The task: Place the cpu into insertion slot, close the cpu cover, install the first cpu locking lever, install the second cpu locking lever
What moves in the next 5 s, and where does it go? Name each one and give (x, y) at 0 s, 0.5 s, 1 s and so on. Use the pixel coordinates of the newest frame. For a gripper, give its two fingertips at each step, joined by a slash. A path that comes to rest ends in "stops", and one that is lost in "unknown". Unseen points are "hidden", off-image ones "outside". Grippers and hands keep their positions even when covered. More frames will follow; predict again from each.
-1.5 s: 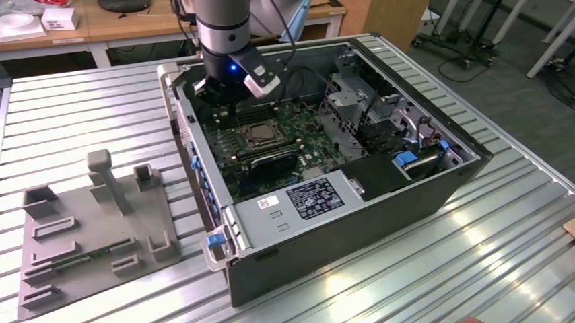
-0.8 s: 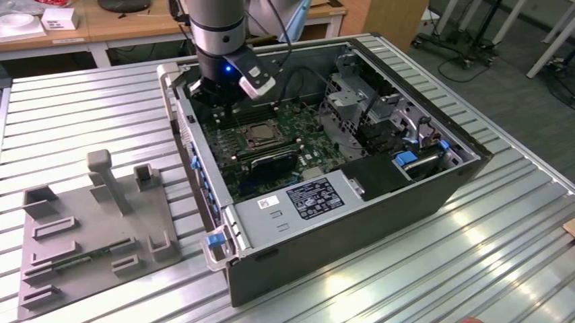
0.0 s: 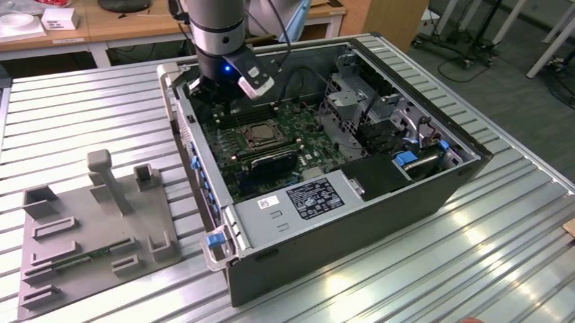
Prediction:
metal cpu locking lever: (236, 115) (236, 115) (236, 115) (236, 115) (237, 115) (238, 114) (242, 114) (247, 115) (251, 116) stops
gripper: (228, 116)/(228, 116) (227, 114)/(227, 114) (226, 113)/(226, 113) (226, 112)/(226, 112) (228, 112)/(228, 112) (232, 111)/(232, 111) (237, 109)/(237, 109) (239, 109)/(239, 109) (240, 109)/(240, 109) (241, 110)/(241, 110) (245, 110)/(245, 111)

